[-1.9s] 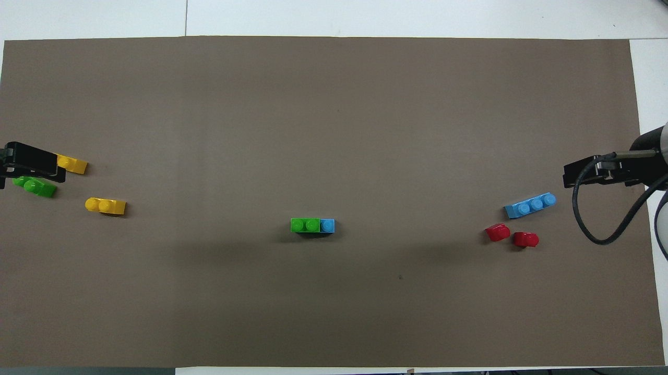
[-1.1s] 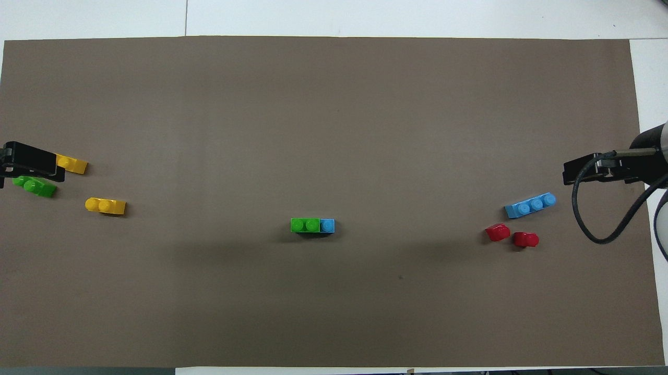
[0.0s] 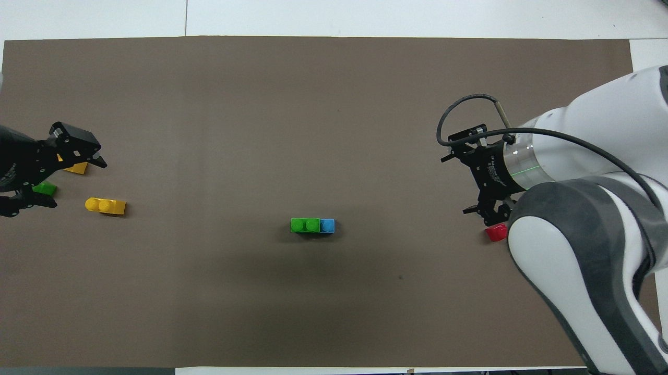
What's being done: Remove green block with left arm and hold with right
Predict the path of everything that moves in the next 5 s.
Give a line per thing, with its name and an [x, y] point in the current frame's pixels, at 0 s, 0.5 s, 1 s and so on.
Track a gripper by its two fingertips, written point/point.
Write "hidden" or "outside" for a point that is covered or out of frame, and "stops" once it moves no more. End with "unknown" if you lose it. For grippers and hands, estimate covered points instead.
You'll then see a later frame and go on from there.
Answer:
robot's left gripper: [98, 162]/[51, 199] [171, 164]/[149, 213] [223, 176]/[213, 225] [260, 177]/[260, 221] [277, 185]/[281, 225] [284, 199]/[289, 238] [289, 206]/[295, 245] [291, 209]/[296, 248] [292, 208]/[298, 247] [294, 211]/[299, 245] [299, 216]/[301, 230]
robot's right gripper: [466, 207]/[445, 161] [404, 212]/[398, 168] [360, 226]/[358, 184] [344, 238]/[343, 198] [333, 243]/[332, 204] [334, 241]/[332, 203] [326, 246]/[325, 209] [329, 245]/[328, 211] [325, 233]/[325, 220] stops

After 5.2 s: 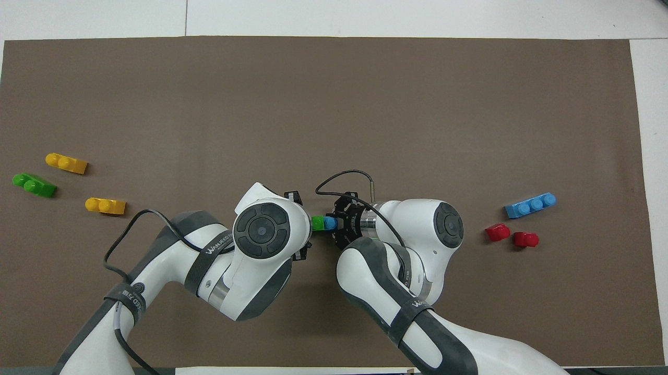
green block: [310, 223] [273, 202] [196, 190] [142, 187] [130, 179] [126, 176] [133, 169] stops
long blue block: [316, 223] [317, 221] [333, 207] [392, 172] [463, 160] [489, 166] [488, 169] stops
robot's left gripper: [299, 216]/[301, 230] [272, 197]/[275, 211] [179, 178]/[179, 195] [132, 176]/[128, 192] [123, 166]/[118, 180] [118, 164]/[112, 177] [127, 157]/[121, 169] [127, 155]/[120, 168] [125, 134]/[108, 167] [110, 132]/[84, 165] [85, 150]/[36, 170]
robot's right gripper: [329, 230]/[329, 216] [331, 227]/[331, 213] [339, 217]/[339, 203] [409, 174]/[407, 159] [482, 166]/[480, 152] [499, 172]/[497, 159] [498, 173]/[495, 160] [501, 179]/[495, 149] [516, 178]/[506, 140] [557, 183]/[532, 143] [603, 187]/[553, 166]

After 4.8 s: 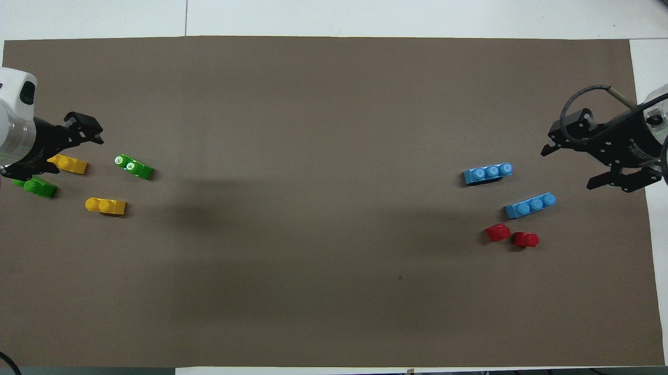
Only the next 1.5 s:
robot's left gripper: [95, 138]/[54, 165] [72, 172]/[16, 187] [57, 182]/outside [51, 187]/outside
robot's right gripper: [587, 182]/[545, 152] [629, 179]/[573, 173] [635, 156]/[578, 155] [636, 152]/[579, 155]

